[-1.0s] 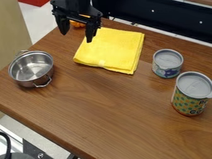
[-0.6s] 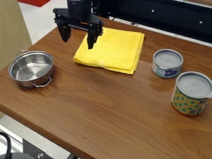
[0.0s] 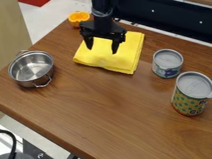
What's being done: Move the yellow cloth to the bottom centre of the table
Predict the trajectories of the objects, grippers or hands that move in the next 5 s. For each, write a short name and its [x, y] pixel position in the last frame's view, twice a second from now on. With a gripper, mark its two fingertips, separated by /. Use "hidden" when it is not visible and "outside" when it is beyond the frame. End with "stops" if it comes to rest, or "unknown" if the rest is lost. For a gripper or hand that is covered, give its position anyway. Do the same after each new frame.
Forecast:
yellow cloth: [111, 49] [111, 49] [111, 49] [110, 50] [109, 52] [105, 65] [103, 77] [104, 88] [106, 99] [111, 109] [113, 115]
black robot gripper: [90, 49]/[114, 54] [102, 46]/[114, 47] [109, 46]/[115, 47] [111, 50]/[115, 50] [109, 54]/[113, 54] [105, 66]/[109, 67] [103, 78]/[107, 78] [104, 89]/[109, 89] [107, 99]/[111, 100] [112, 109]/[116, 110] [113, 112]/[118, 113]

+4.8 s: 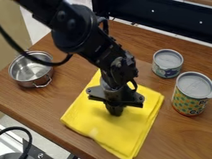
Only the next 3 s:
yellow cloth: [114, 115] [112, 116] [110, 117] stops
black robot gripper: [114, 115]/[118, 116] [112, 108]/[117, 109] [110, 101]/[115, 102] [108, 94]/[113, 95] [109, 85]/[113, 86] [105, 61]/[109, 61] [94, 47]/[105, 47]

